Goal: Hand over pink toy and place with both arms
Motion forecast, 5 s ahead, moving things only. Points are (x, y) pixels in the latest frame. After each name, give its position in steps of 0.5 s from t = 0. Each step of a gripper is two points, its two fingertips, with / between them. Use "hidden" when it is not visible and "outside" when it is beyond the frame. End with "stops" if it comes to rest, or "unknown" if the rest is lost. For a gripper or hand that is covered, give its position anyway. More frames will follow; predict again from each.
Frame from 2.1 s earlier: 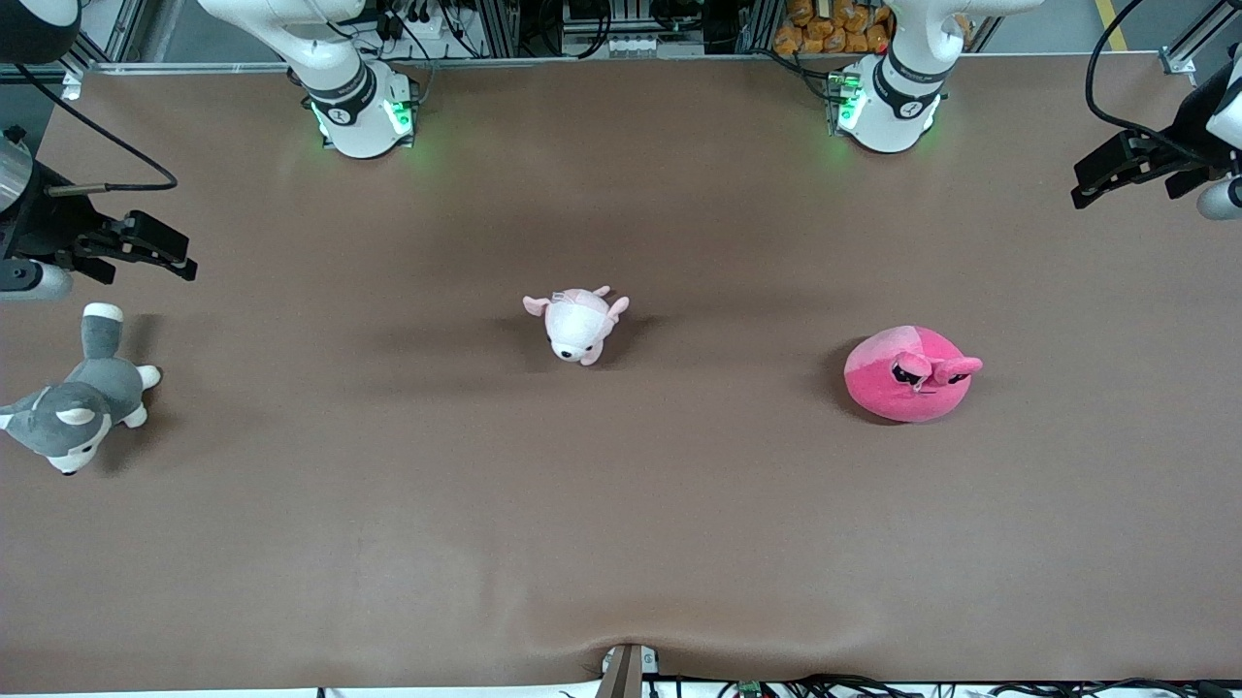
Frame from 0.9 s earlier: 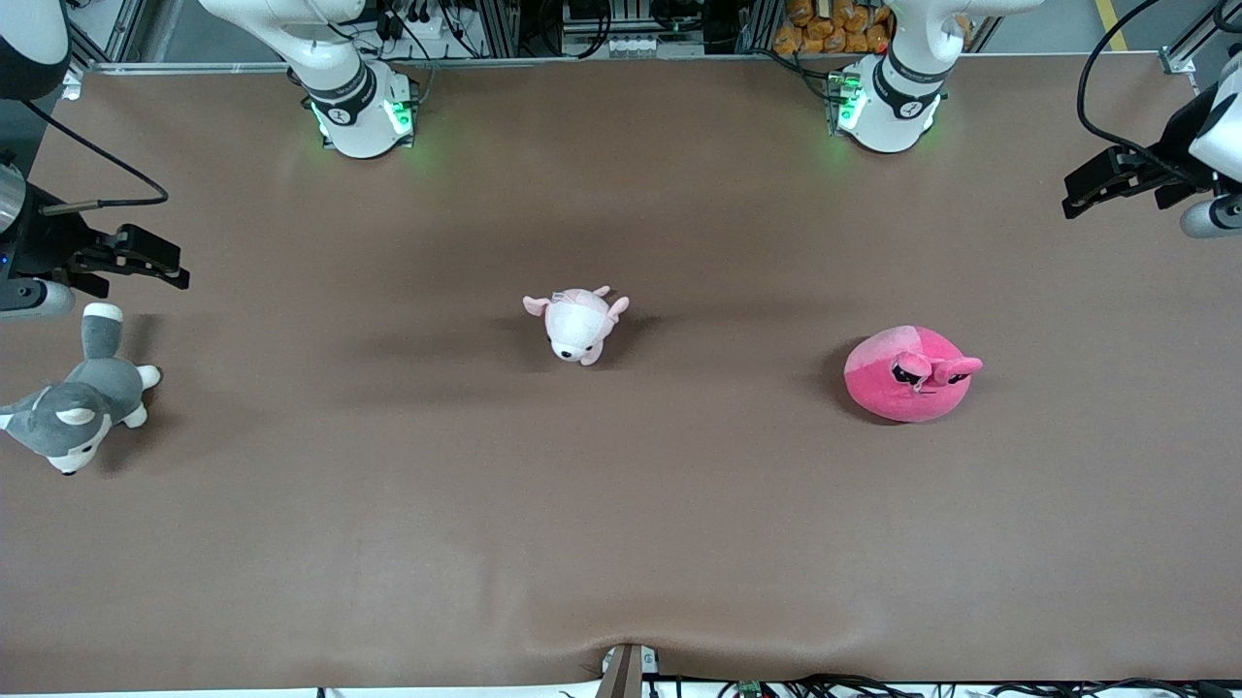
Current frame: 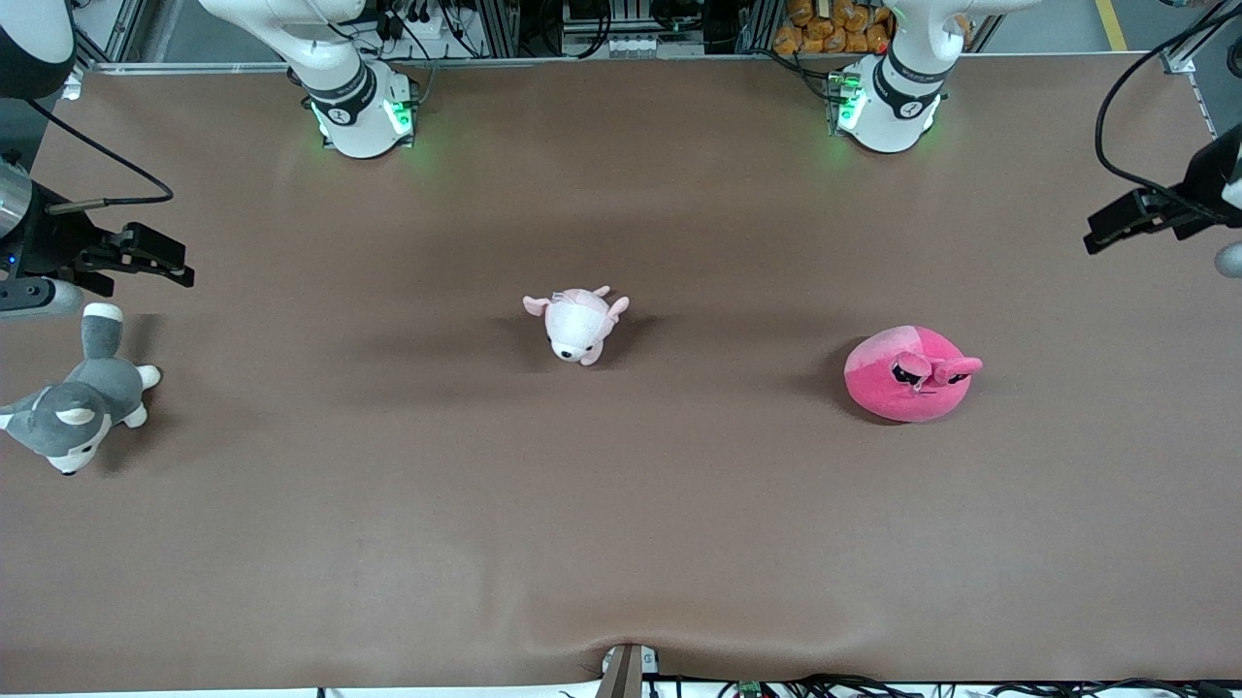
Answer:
robot's left gripper: (1096, 250)/(1179, 234) (1098, 284)/(1171, 256) (1091, 315)/(1147, 272) (1070, 346)/(1116, 297) (1067, 365)/(1102, 308) (1022, 371)/(1037, 308) (1013, 367)/(1018, 304) (983, 375)/(986, 316) (960, 389)/(962, 331) (956, 382)/(956, 342) (949, 371)/(949, 362)
robot's right gripper: (114, 288)/(188, 280) (115, 288)/(189, 279) (115, 288)/(189, 279) (117, 287)/(191, 278) (119, 287)/(192, 277) (120, 286)/(194, 276) (121, 284)/(194, 275) (124, 285)/(197, 275) (135, 287)/(206, 278) (137, 287)/(207, 278) (159, 287)/(226, 276)

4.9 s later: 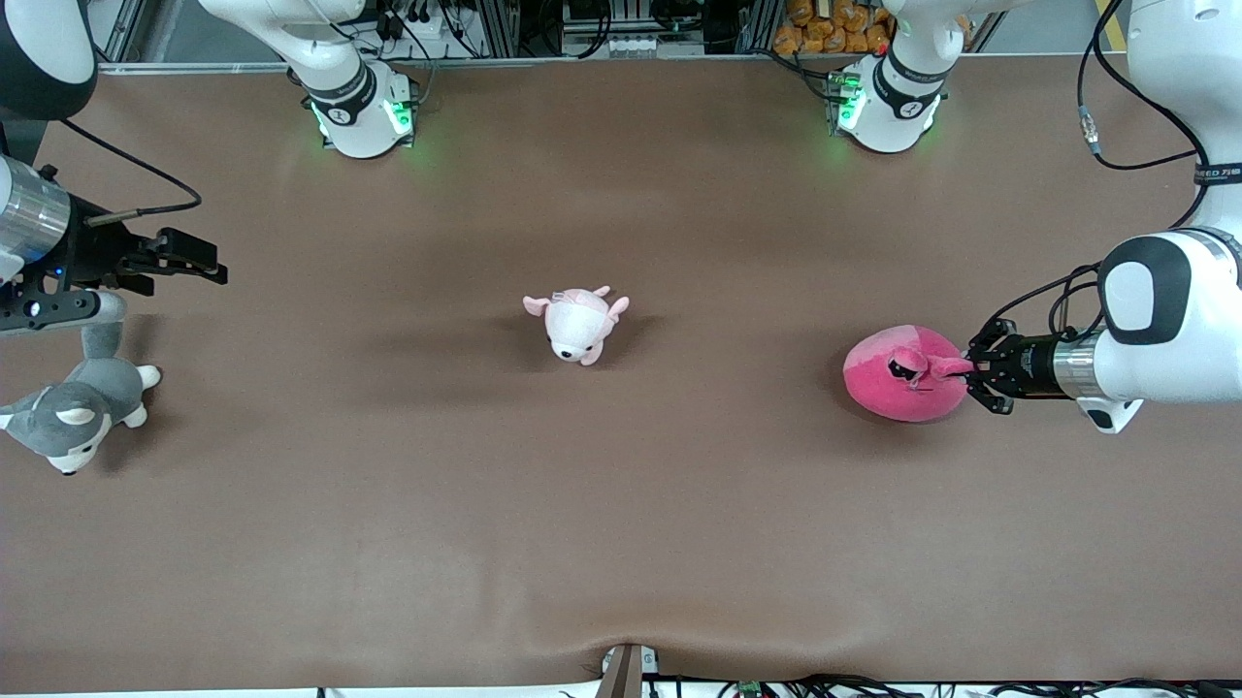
bright pink plush toy: (906, 374) (865, 387) (743, 346) (606, 334) (548, 320) (533, 323) (527, 321) (520, 323) (497, 335) (429, 341) (378, 339)
robot's left gripper: (951, 370)/(951, 361) (911, 371)/(911, 364) (774, 326)/(773, 318) (627, 301)/(625, 293) (551, 278)/(549, 270) (534, 292)/(532, 285) (531, 291)/(528, 283) (525, 284)/(522, 276) (549, 305)/(539, 273) (736, 325)/(739, 252) (868, 322)/(917, 270)
robot's right gripper: (155, 287)/(223, 276) (201, 282)/(266, 274) (276, 294)/(326, 295) (369, 325)/(403, 339) (427, 290)/(457, 319) (460, 270)/(486, 313) (464, 271)/(491, 314) (484, 286)/(496, 303) (466, 302)/(470, 307) (368, 312)/(371, 315) (290, 310)/(293, 312)

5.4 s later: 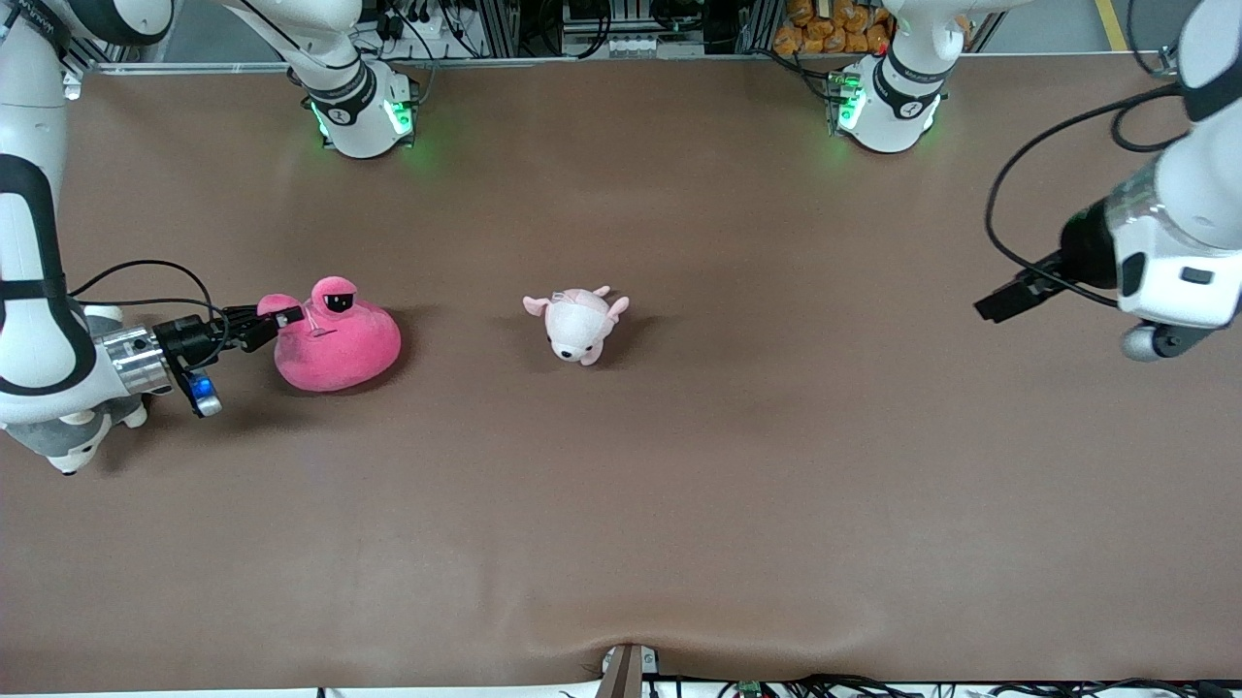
bright pink plush toy: (334, 337) (323, 355) (316, 366) stops
robot's left gripper: (990, 311)/(1051, 270) (985, 309)/(1049, 273) (996, 311)/(1067, 282) (1025, 297)/(1103, 276) (1035, 298)/(1112, 276) (1027, 297)/(1104, 276) (1028, 295)/(1107, 276) (1041, 269)/(1126, 254) (1034, 234)/(1117, 221) (1047, 221)/(1133, 213) (1074, 213)/(1159, 209)
robot's right gripper: (298, 307)/(300, 309) (272, 319)/(284, 329) (222, 335)/(252, 342) (196, 340)/(248, 334) (126, 321)/(196, 311) (87, 272)/(164, 269) (89, 239)/(163, 241) (82, 236)/(155, 239) (67, 228)/(141, 231) (76, 224)/(151, 224) (78, 224)/(154, 224)

